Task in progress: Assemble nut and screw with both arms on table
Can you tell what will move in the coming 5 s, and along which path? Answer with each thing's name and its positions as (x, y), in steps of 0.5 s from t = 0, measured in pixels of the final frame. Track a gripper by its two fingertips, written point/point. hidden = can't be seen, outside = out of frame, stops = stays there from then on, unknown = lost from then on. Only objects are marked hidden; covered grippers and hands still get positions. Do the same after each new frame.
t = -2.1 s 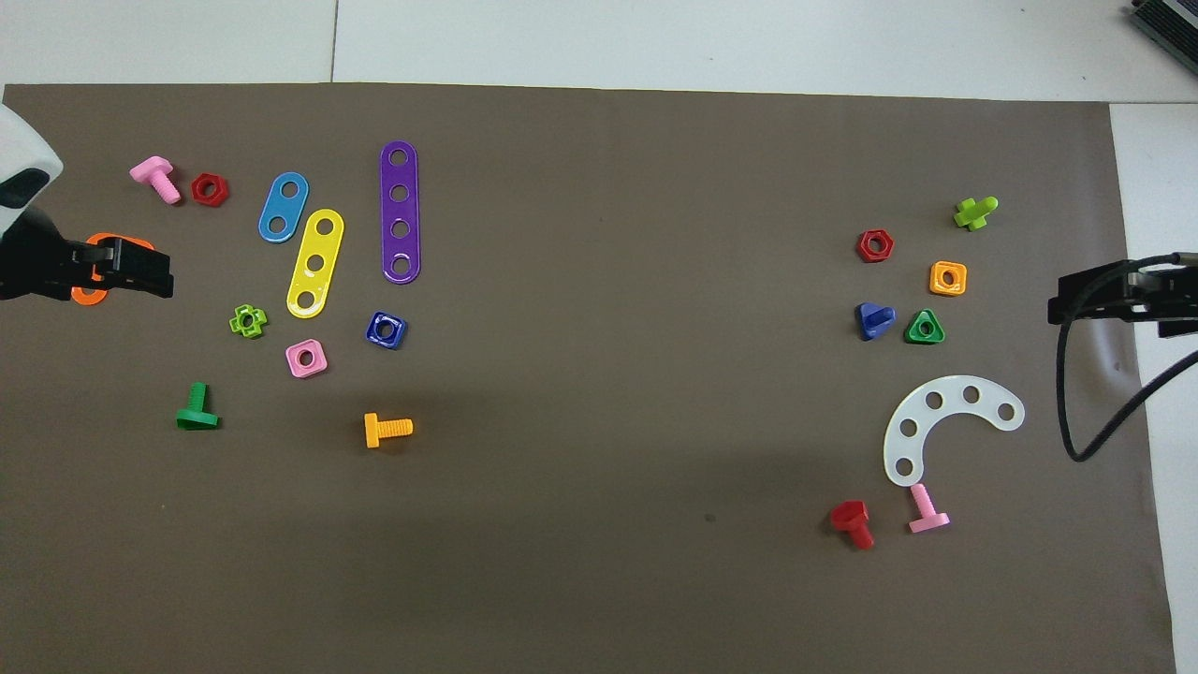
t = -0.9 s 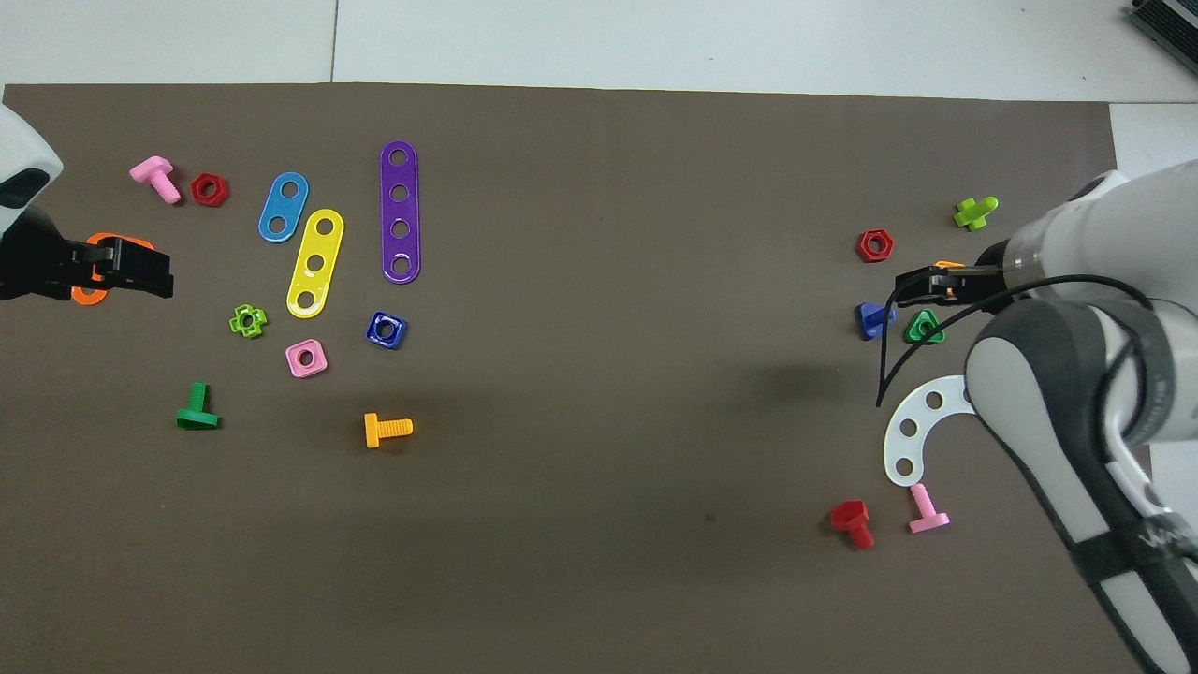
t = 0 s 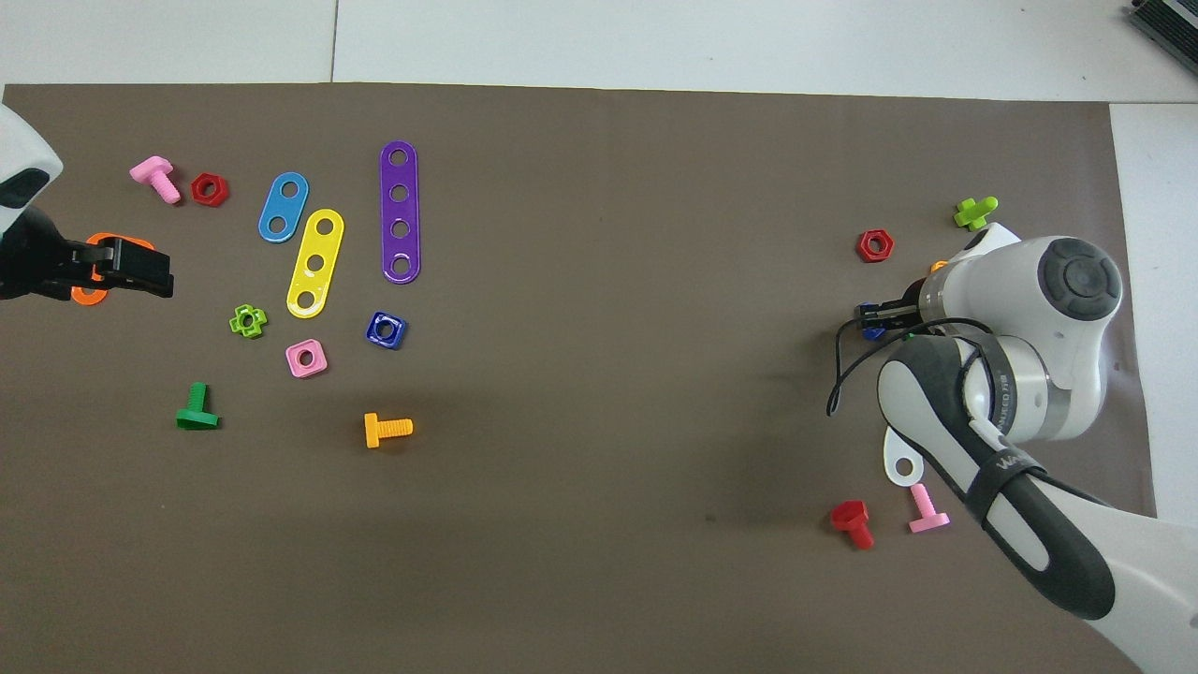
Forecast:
blue triangular-head screw: (874, 320) (874, 320) (872, 320) (865, 288) (782, 268) (658, 284) hidden hidden hidden (588, 328) (588, 328)
robot's left gripper: (159, 283)/(62, 287) (159, 283)/(62, 287) (159, 283)/(62, 287) (159, 283)/(62, 287) (159, 283)/(62, 287) (159, 283)/(62, 287) (159, 283)/(62, 287) (159, 283)/(62, 287) (163, 283)/(65, 286) (178, 287)/(82, 288) (291, 298)/(208, 293)
robot's right gripper: (907, 324)/(871, 326) (906, 321)/(873, 323) (896, 322)/(880, 323) (893, 304)/(880, 303) (824, 249)/(809, 247) (664, 276)/(650, 273) (619, 299)/(607, 295) (601, 318)/(588, 314) (624, 315)/(579, 298) (794, 242)/(724, 208) (999, 252)/(913, 219)

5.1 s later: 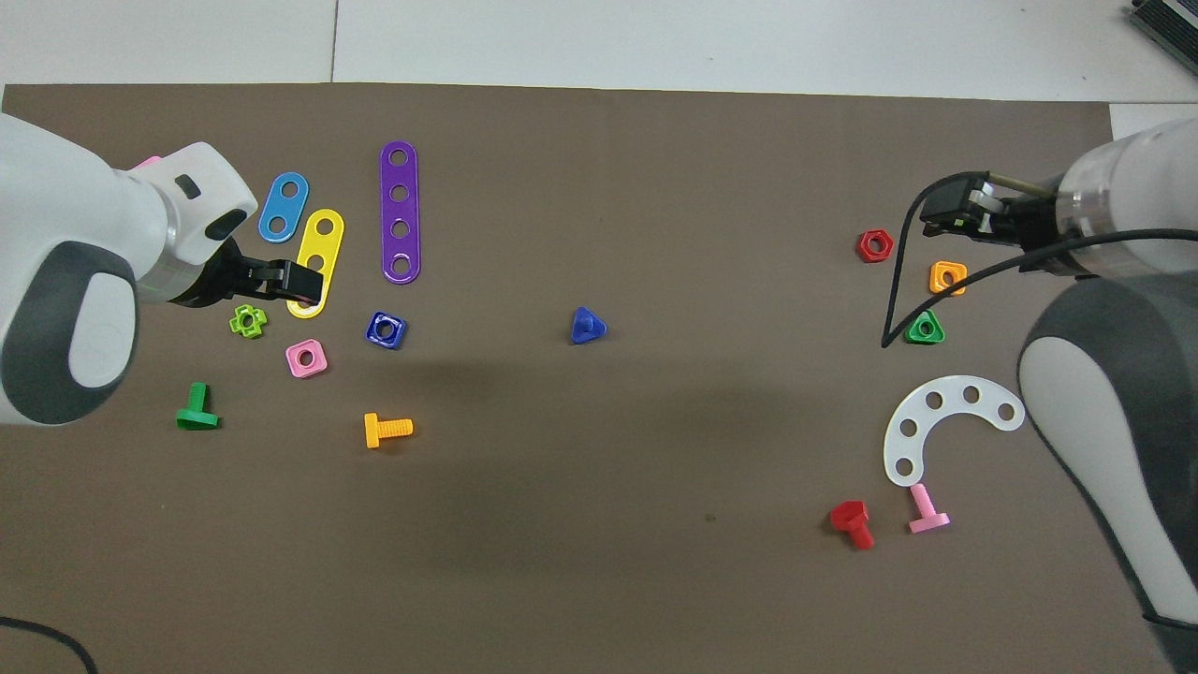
blue square nut: (386, 331) (386, 331) (386, 331) (386, 331) (386, 331) (387, 331) (388, 327) (397, 311) (493, 320) (556, 320) (586, 318)
robot's left gripper: (309, 292)/(230, 287) (353, 303)/(283, 291) (401, 312)/(341, 298) (412, 330)/(359, 314) (406, 337)/(361, 321) (400, 337)/(365, 324) (396, 335)/(367, 324) (410, 312)/(377, 306) (501, 322)/(467, 323) (571, 318)/(537, 323) (598, 321)/(564, 326)
robot's right gripper: (1024, 262)/(936, 228) (1143, 317)/(1044, 277) (1167, 334)/(1064, 309) (1164, 334)/(1061, 309) (1162, 337)/(1060, 312) stops

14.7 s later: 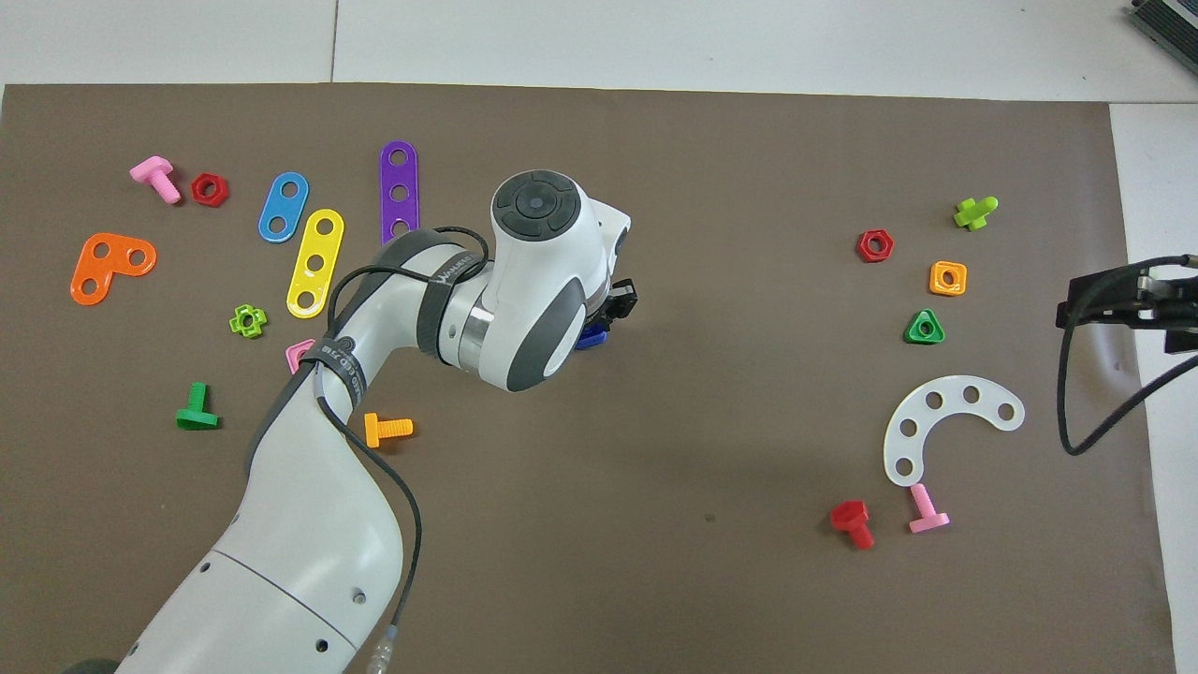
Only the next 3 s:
robot's left gripper: (603, 322)/(570, 333) (609, 293)/(545, 316) (423, 195)/(346, 224) (222, 221)/(125, 236) (124, 305)/(13, 311) (114, 331)/(6, 331) (110, 331)/(1, 333)

